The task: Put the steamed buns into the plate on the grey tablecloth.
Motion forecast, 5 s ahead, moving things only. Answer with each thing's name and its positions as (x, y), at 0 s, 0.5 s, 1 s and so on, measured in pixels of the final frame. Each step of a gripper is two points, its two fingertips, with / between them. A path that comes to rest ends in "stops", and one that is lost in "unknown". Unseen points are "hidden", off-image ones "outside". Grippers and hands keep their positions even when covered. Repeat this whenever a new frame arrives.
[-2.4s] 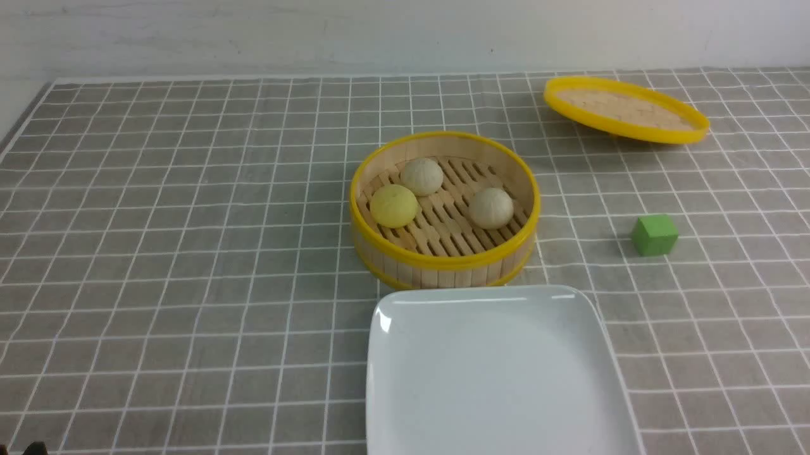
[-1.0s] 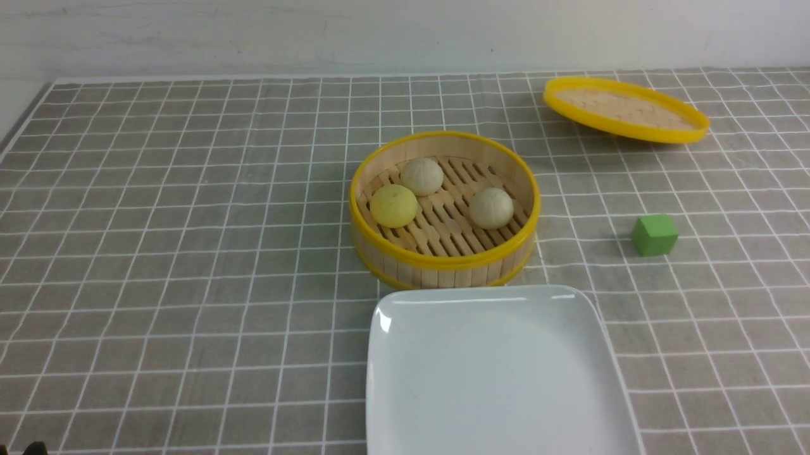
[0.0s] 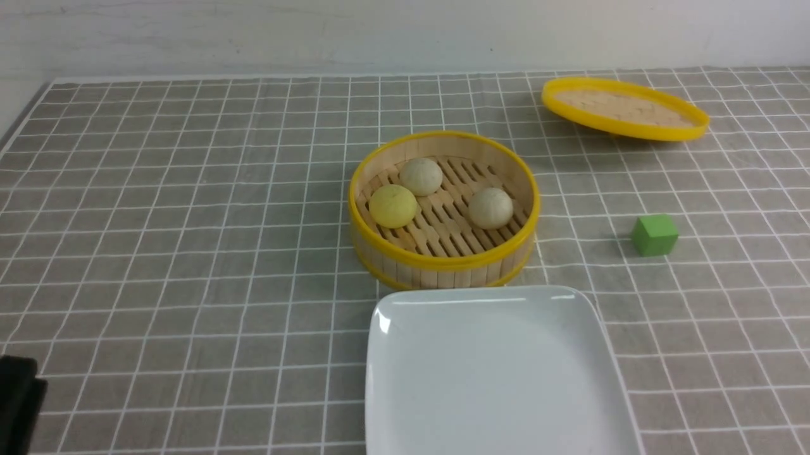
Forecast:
beige steamed bun: (491, 207) (491, 207) (491, 207) (500, 200) (509, 192) (525, 252) (543, 329) (561, 406) stops
robot's left gripper: (35, 387)/(24, 368) (157, 426)/(157, 426) (169, 410)/(172, 408) (164, 412)/(176, 406) (162, 411)/(177, 403) (151, 414)/(170, 404) (147, 388)/(169, 378) (230, 228)/(249, 222) (372, 145)/(398, 143) (372, 161)/(406, 163) (383, 198)/(418, 198)
robot's right gripper: outside (775, 341)/(778, 342) (529, 226)/(532, 225) (497, 185)/(516, 181) (507, 198)/(509, 197) (555, 294)/(559, 292) (544, 394)/(569, 385) (681, 320)/(681, 319) (784, 420)/(785, 420) (765, 433)/(766, 432) (734, 407)/(735, 406)

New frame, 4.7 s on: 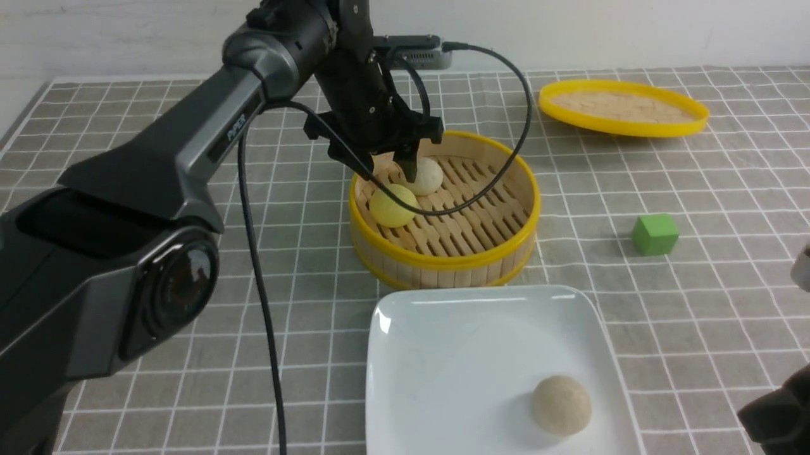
yellow steamed bun: (394, 206) (388, 209) (411, 170) (432, 363) (427, 373) (427, 373) (427, 373) (427, 373) (427, 373) hidden (427, 373)
beige steamed bun: (421, 176) (421, 176) (421, 176) hidden hidden (421, 176) (421, 176) (426, 174) (433, 316) (435, 432) (438, 439)
robot's left gripper: (373, 172)/(412, 174) (383, 210)/(407, 211) (400, 125)/(402, 125) (424, 346)/(440, 351) (402, 327)/(447, 342) (390, 144)/(431, 141) (421, 173)/(436, 171) outside (410, 374)/(414, 374) (425, 410)/(445, 414) (411, 363)/(475, 374)
robot's right gripper: (753, 423)/(754, 422) (725, 390)/(727, 389) (742, 380)/(745, 378) (775, 412)/(780, 409) (775, 414)/(781, 410) (773, 414)/(781, 408) (766, 405)/(776, 399) (766, 405)/(777, 398) (771, 413)/(782, 406) outside outside

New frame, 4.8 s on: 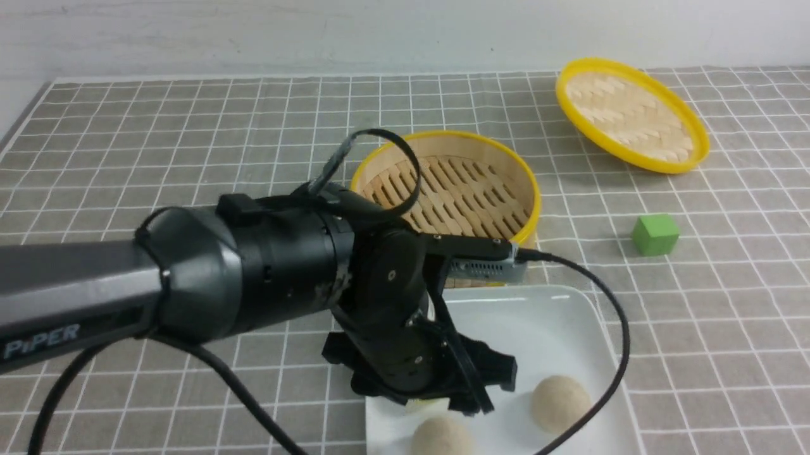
robot's left gripper: (413, 395)/(469, 405) (410, 348)/(466, 359) (423, 346)/(434, 348) (410, 312)/(410, 312) (343, 217)/(344, 217) (82, 287)/(82, 287) (232, 371)/(233, 371) (206, 386)/(208, 386) (41, 422)/(47, 421) outside outside

